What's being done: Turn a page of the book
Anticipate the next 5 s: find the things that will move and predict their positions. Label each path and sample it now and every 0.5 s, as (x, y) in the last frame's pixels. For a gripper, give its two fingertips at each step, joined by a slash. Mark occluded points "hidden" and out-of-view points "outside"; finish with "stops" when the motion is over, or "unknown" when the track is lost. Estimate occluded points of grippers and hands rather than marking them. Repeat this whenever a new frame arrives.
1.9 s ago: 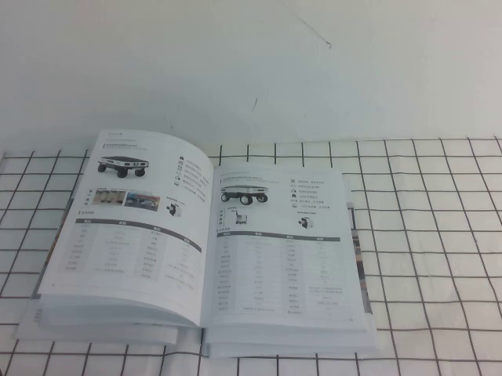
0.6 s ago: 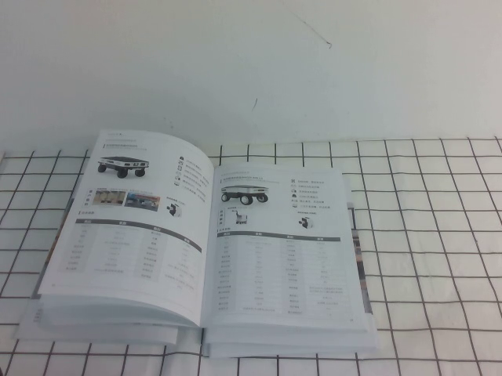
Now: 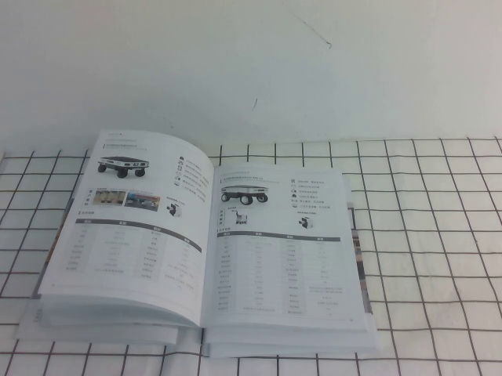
robot's left gripper: outside outside outside outside (76, 216)/(76, 216) (128, 219)/(129, 219) (124, 271)/(124, 271) (127, 287)/(127, 287) (127, 292)/(128, 292) stops
robot's right gripper: outside outside outside outside outside (439, 220)/(440, 220) (358, 247)/(371, 241) (352, 254)/(367, 249) (343, 261)/(359, 258) (336, 262)/(351, 260) (326, 260)/(340, 258)

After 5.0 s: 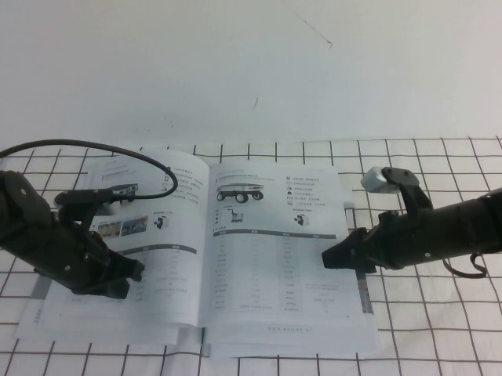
printed book page: (278, 243) (280, 243) (280, 243) (280, 243) (279, 242) (282, 241) (279, 239) (273, 233) (255, 214) (239, 210) (225, 212)
robot's left gripper: (127, 292)/(127, 292) (128, 292)/(128, 292) (128, 292)/(128, 292) (137, 230)/(137, 230) (146, 267)/(146, 267) (153, 269)/(153, 269) stops
robot's right gripper: (326, 260)/(340, 258) (333, 266)/(348, 263) (341, 250)/(356, 245) (338, 253)/(353, 248) (338, 253)/(353, 248) (341, 250)/(357, 245) (336, 256)/(352, 253) (318, 260)/(333, 256) (288, 234)/(300, 232) (269, 216)/(278, 214) (210, 226)/(221, 218)

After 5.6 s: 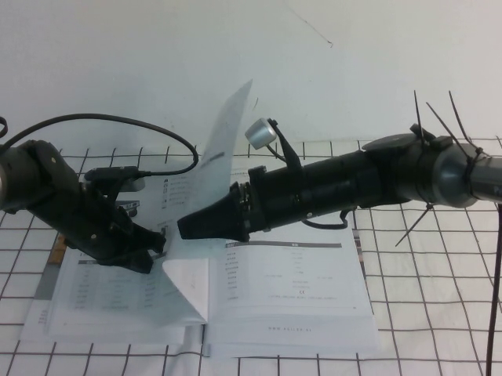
printed book page: (208, 213) (200, 208) (192, 202) (188, 200) (188, 200) (188, 199) (181, 196) (173, 194) (180, 193) (153, 197) (141, 229)
robot's left gripper: (153, 271)/(153, 271) (148, 240)/(148, 240) (132, 208)/(132, 208) (191, 309)/(191, 309) (244, 309)/(244, 309) (248, 290)/(248, 290) (226, 263)/(226, 263) (225, 263)/(225, 263) (217, 260)/(217, 261) (180, 262)/(180, 262) (129, 295)/(129, 295)
robot's right gripper: (183, 227)/(187, 219) (178, 213)/(183, 206) (178, 211)/(184, 204) (179, 209)/(185, 202) (178, 208)/(185, 202) (179, 210)/(185, 204) (179, 213)/(184, 207) (225, 149)/(230, 143) (307, 213)/(307, 213) (327, 272)/(327, 272) (327, 273)/(327, 272)

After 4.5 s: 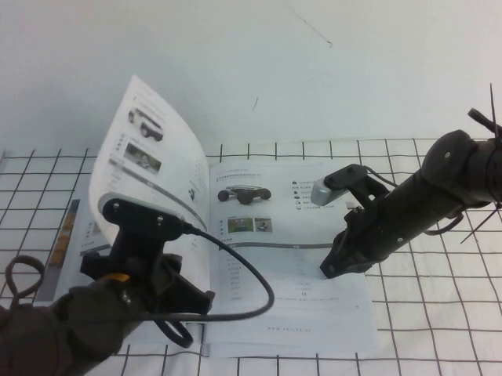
printed book page: (153, 197) (141, 229) (142, 231) (137, 224) stops
robot's left gripper: (180, 262)/(180, 262) (129, 295)/(129, 295) (137, 306)/(137, 306) (151, 289)/(151, 289) (129, 371)/(129, 372) (48, 357)/(48, 357) (30, 305)/(30, 305) (18, 321)/(18, 321) outside outside outside
robot's right gripper: (327, 272)/(327, 272) (327, 273)/(327, 272) (326, 252)/(326, 251) (403, 155)/(404, 155) outside outside outside stops

